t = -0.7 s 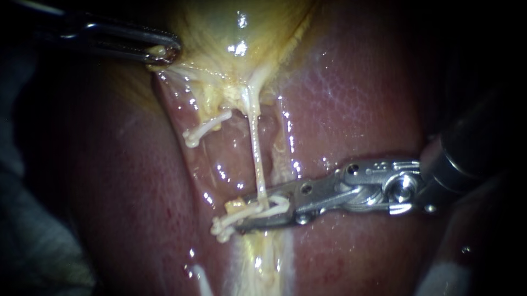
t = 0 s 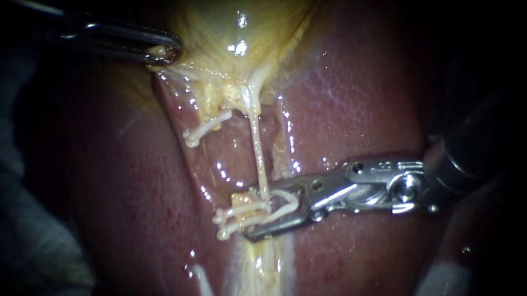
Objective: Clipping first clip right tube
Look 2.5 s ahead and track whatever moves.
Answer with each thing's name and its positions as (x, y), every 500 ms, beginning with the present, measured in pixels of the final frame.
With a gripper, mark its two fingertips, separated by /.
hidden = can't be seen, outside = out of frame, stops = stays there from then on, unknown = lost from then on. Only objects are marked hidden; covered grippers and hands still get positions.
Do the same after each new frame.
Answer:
white surgical clip: (273, 209) (270, 212) (267, 219) (263, 229) (260, 220) (259, 214)
right gripper: (248, 193)/(245, 236) (242, 196)/(242, 241) (235, 203)/(239, 249) (226, 214)/(236, 259) (222, 217)/(226, 243) (222, 217)/(224, 228)

